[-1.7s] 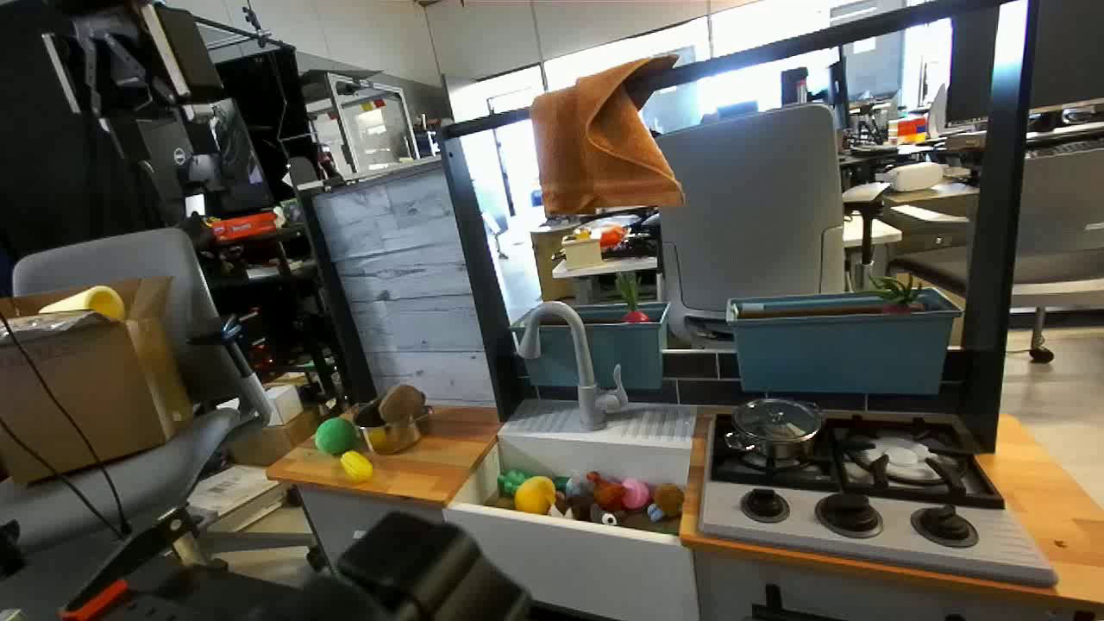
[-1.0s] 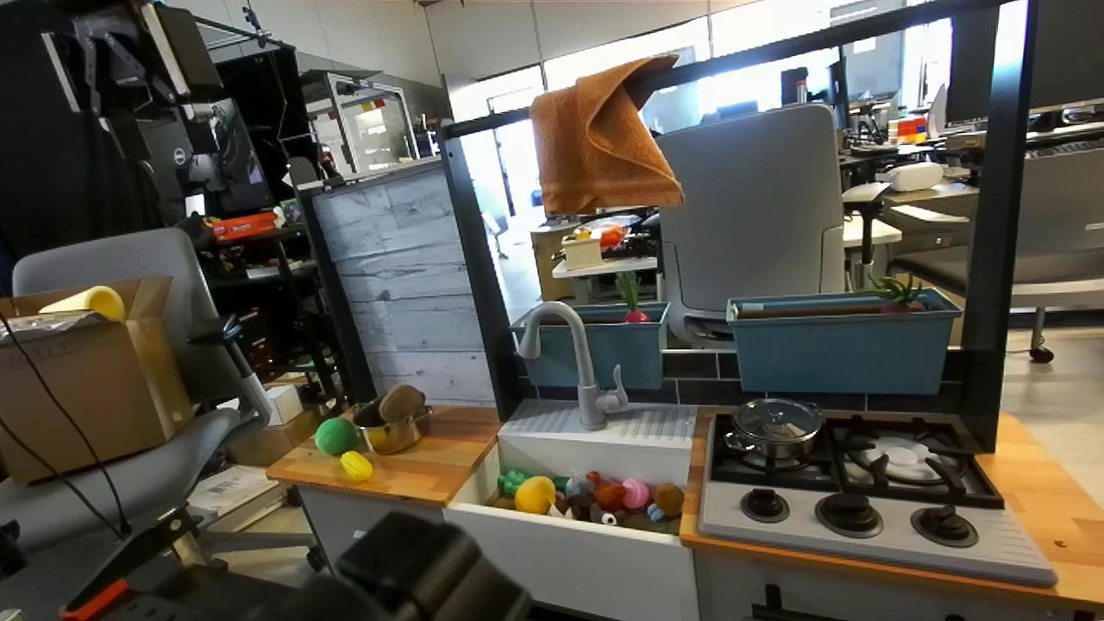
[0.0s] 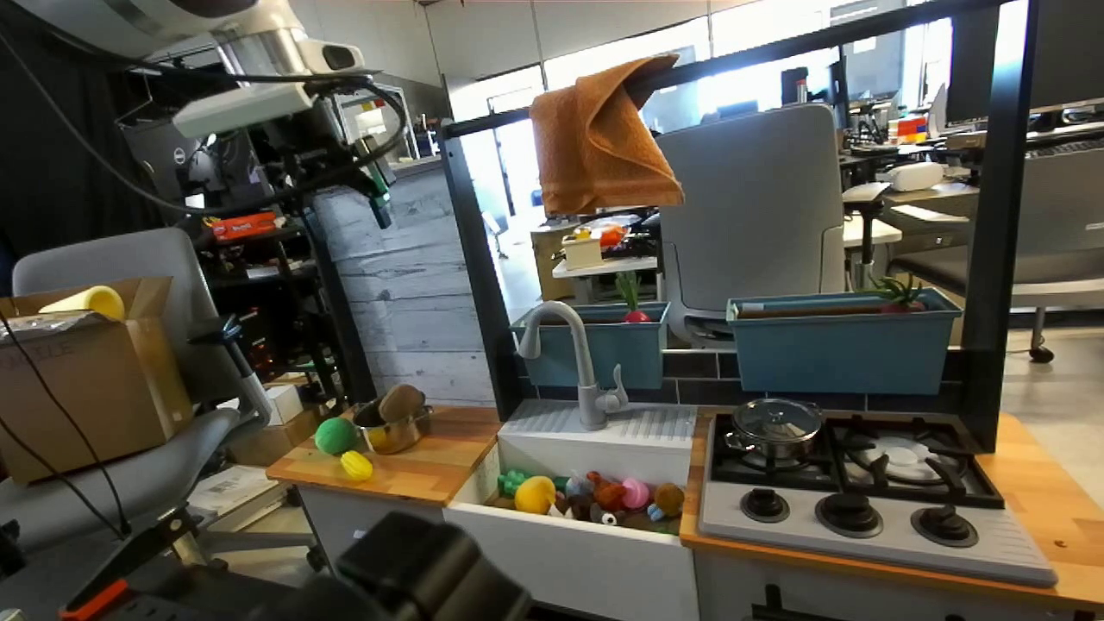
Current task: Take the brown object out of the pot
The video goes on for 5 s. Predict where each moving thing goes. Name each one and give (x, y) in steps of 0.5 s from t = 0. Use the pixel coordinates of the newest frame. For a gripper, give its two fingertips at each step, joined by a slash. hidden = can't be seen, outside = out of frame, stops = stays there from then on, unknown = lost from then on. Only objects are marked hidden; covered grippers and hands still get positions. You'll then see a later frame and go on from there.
gripper: (385, 226)/(324, 241) (408, 258)/(350, 273) (415, 284)/(360, 297) (419, 329)/(371, 341) (421, 365)/(374, 376) (424, 377)/(377, 387) (434, 393)/(390, 403) (424, 400)/(380, 409) (392, 378)/(346, 387) (422, 379)/(378, 389) (429, 386)/(388, 394)

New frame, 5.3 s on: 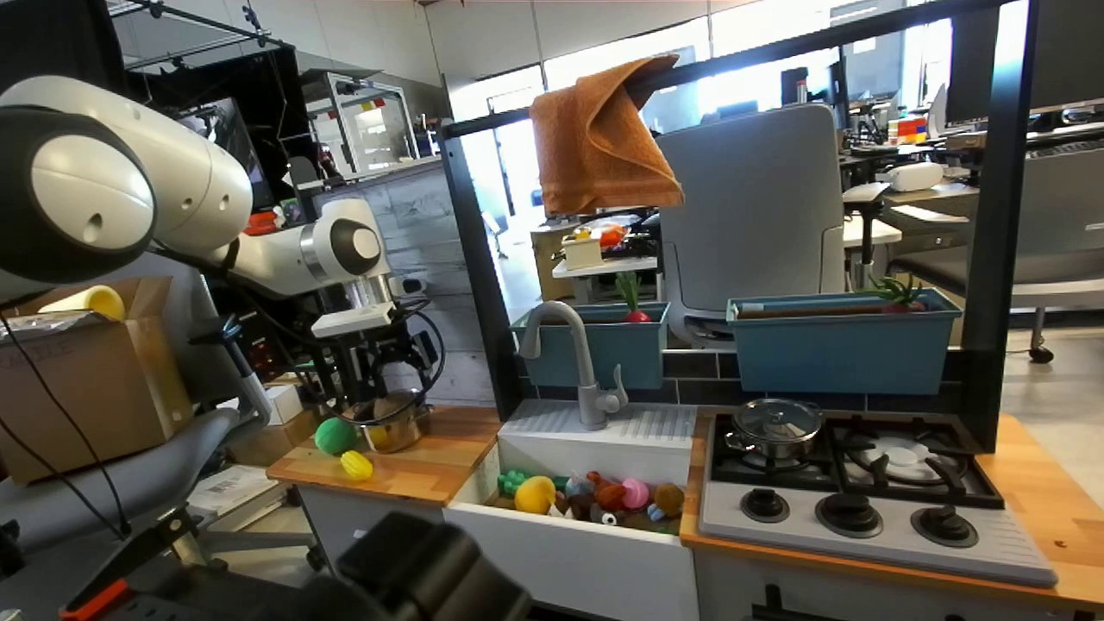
brown plush ball: (393, 416) (395, 416) (402, 418) (405, 419) (403, 408) (400, 397) (400, 393) (414, 399) (443, 406) (451, 414) (446, 421)
gripper: (428, 388)/(387, 395) (426, 397)/(387, 404) (414, 406)/(396, 409) (405, 408)/(405, 408) (400, 394)/(400, 394) (394, 379)/(393, 380) (395, 377)/(395, 377) (410, 384)/(410, 384) (450, 387)/(450, 387) (444, 392)/(443, 392) (439, 401)/(438, 401)

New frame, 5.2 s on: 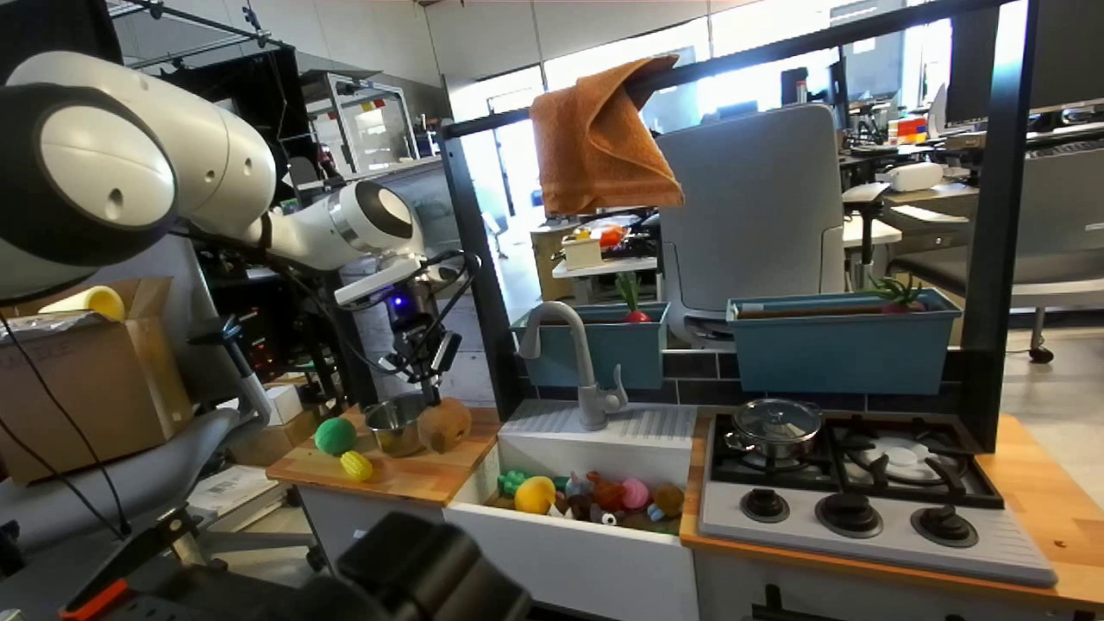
brown plush ball: (443, 424) (438, 426) (437, 432) (436, 440) (433, 446) (428, 450) (428, 452) hidden hidden hidden hidden
gripper: (436, 402)/(436, 402) (429, 403)/(429, 404) (428, 410)/(428, 410) (427, 419)/(427, 419) (425, 425)/(425, 425) (419, 429)/(419, 429) (419, 429)/(419, 429) (421, 428)/(418, 429) (452, 394)/(425, 406) stops

